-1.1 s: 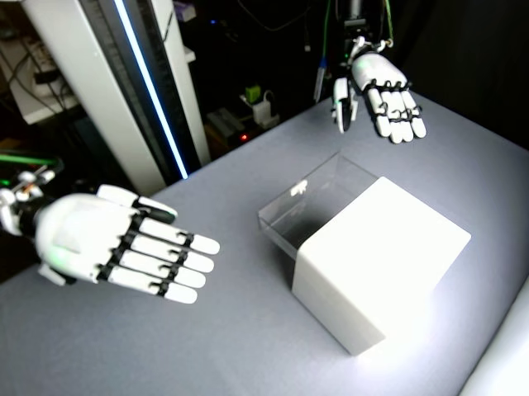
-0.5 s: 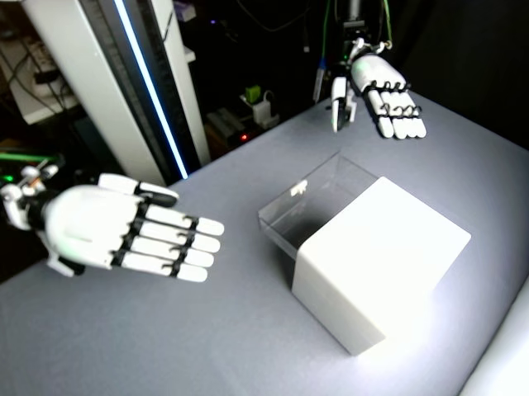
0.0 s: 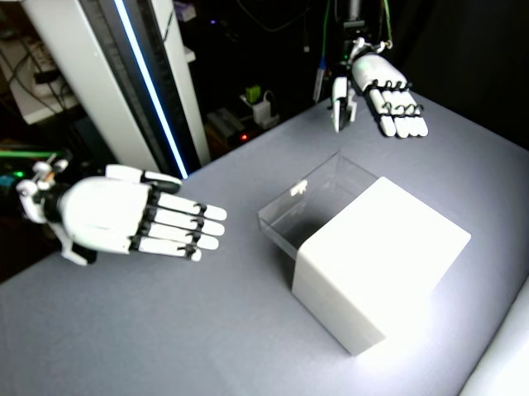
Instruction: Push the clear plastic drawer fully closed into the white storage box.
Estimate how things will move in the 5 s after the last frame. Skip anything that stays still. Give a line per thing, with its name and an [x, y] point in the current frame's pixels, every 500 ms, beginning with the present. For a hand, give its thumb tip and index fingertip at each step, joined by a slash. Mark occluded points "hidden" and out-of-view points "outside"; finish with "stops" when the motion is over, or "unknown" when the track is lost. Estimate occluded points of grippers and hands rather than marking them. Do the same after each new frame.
clear plastic drawer: [337, 228] [337, 228] [337, 228] [337, 228] [342, 230] [358, 241] [368, 249] [377, 257] stops
left robot hand: [181, 184]/[225, 215] [208, 158]/[258, 173] [227, 149]/[275, 163] [241, 145]/[293, 154] [243, 149]/[298, 158] [253, 159]/[310, 167] [254, 169]/[319, 178] [256, 179]/[328, 188] [256, 182]/[331, 191] [251, 175]/[329, 188] [237, 164]/[293, 181]
right robot hand: [337, 131]/[390, 135] [341, 129]/[395, 132] [348, 128]/[400, 128] [360, 127]/[404, 125] [359, 125]/[406, 124] [361, 125]/[409, 121] [362, 125]/[409, 121] stops

